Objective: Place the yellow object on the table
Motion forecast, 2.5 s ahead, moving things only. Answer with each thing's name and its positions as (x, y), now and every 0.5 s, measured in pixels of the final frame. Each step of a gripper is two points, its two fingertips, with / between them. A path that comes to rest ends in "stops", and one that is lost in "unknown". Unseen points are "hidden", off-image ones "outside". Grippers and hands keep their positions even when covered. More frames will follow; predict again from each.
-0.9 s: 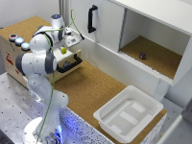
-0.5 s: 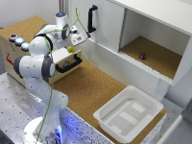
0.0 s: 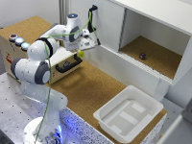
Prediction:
small yellow block: (81, 54) (91, 69) (94, 81) (94, 83) stops
gripper: (83, 50)/(79, 51) (94, 66)/(90, 65) (97, 80)/(93, 79) (96, 83)/(93, 81) (97, 84)/(90, 79) (97, 84)/(89, 79)

